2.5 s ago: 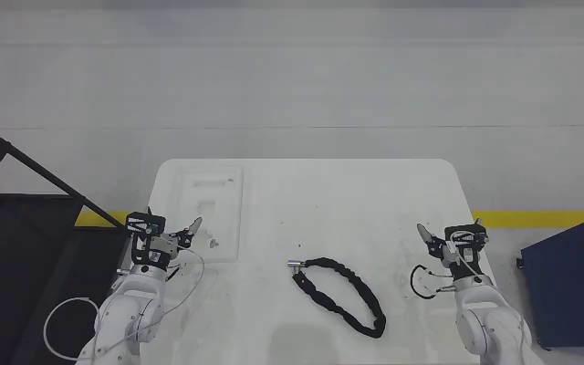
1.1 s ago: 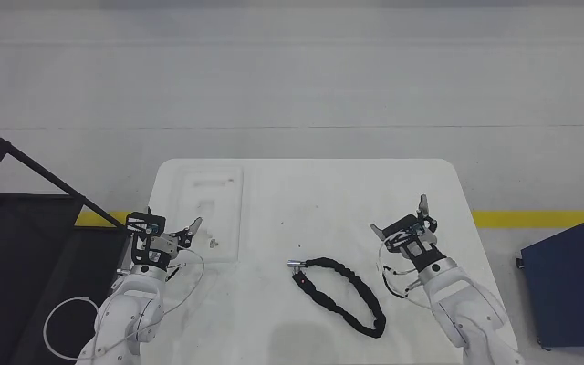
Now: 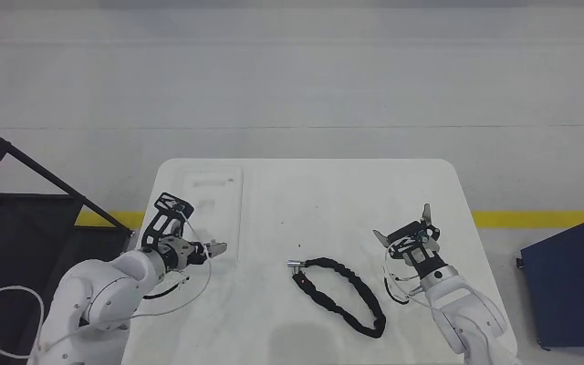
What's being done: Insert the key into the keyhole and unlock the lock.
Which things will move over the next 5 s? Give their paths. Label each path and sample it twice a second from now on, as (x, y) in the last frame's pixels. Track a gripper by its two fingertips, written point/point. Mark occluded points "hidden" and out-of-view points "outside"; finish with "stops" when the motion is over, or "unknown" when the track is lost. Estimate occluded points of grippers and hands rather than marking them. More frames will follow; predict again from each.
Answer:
small metal key: (214, 244) (214, 244) (214, 244) (214, 244) (214, 244) (214, 244) (212, 241) (202, 228) (208, 221) (230, 239) (236, 237)
robot's left gripper: (182, 227)/(228, 249) (189, 227)/(232, 247) (201, 235)/(231, 251) (206, 241)/(226, 252) (210, 241)/(223, 249) (211, 243)/(220, 248) (215, 244)/(215, 244) (205, 228)/(206, 228) (201, 224)/(201, 225) (235, 239)/(235, 239) (235, 239)/(235, 239)

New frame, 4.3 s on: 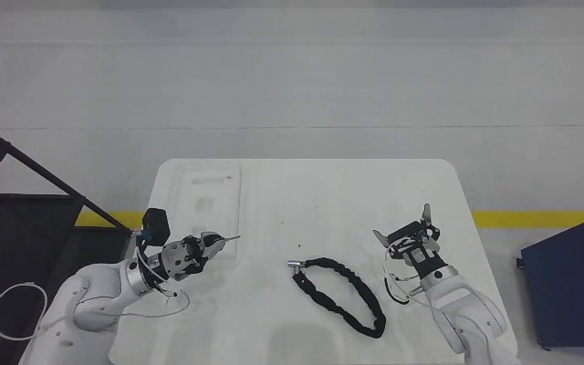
robot's right gripper: (371, 235)/(423, 207) (371, 235)/(423, 207) (367, 237)/(415, 203) (325, 275)/(330, 223) (319, 273)/(324, 222) (315, 301)/(314, 242) (312, 292)/(310, 237) (319, 293)/(315, 245) (320, 277)/(318, 250) (316, 277)/(314, 251) (313, 275)/(312, 253)

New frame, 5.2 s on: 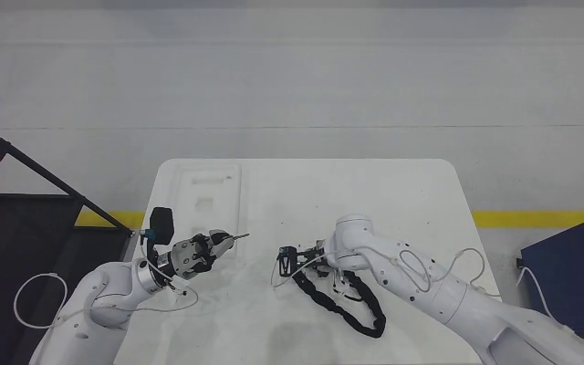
small metal key: (236, 237) (236, 237) (236, 237) (236, 237) (236, 237) (236, 237) (239, 232) (244, 235) (240, 227) (242, 226) (249, 232)
black chain lock with silver cylinder: (339, 296) (330, 277) (321, 280) (311, 281) (302, 272) (297, 259) stops
robot's right gripper: (313, 271)/(312, 257) (305, 241)/(305, 240) (285, 246)/(285, 245) (300, 264)/(301, 263) (303, 256)/(303, 255) (295, 241)/(295, 239) (299, 232)/(298, 231) stops

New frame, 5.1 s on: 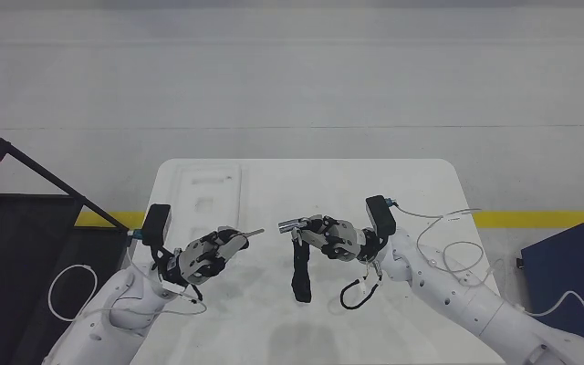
small metal key: (251, 234) (253, 234) (254, 234) (256, 234) (260, 235) (261, 234) (262, 233) (264, 234) stops
robot's left gripper: (247, 236)/(247, 237) (251, 235)/(251, 235) (254, 235)/(254, 236) (252, 236)/(252, 236) (255, 237)/(256, 238) (258, 237)/(258, 237) (259, 235)/(259, 235) (261, 236)/(261, 237) (262, 237)/(262, 237) (265, 237)/(265, 237) (267, 236)/(267, 237)

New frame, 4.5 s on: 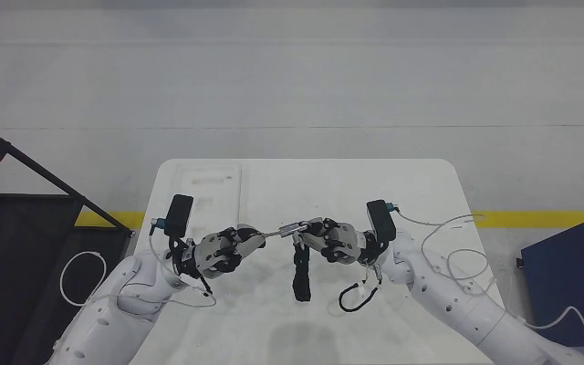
robot's left gripper: (265, 237)/(265, 237) (267, 236)/(267, 237) (264, 238)/(264, 239) (271, 235)/(271, 236) (273, 236)/(273, 236) (272, 241)/(272, 241) (272, 226)/(277, 260) (245, 197)/(253, 276) (252, 201)/(263, 287) stops

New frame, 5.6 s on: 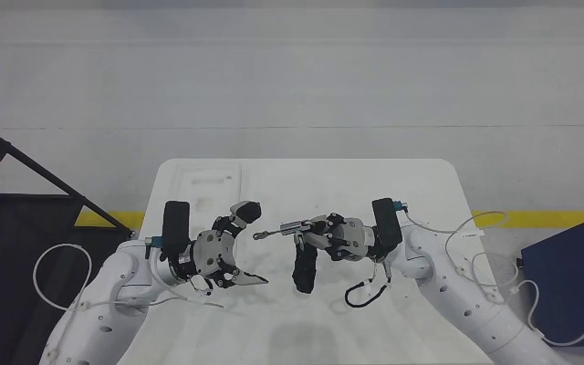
robot's left gripper: (258, 204)/(266, 286) (256, 202)/(261, 280) (255, 205)/(254, 275) (268, 210)/(266, 265) (268, 224)/(268, 248) (267, 222)/(267, 254) (271, 239)/(271, 240) (279, 240)/(279, 241) (282, 236)/(282, 237) (281, 240)/(281, 241) (275, 241)/(276, 247)

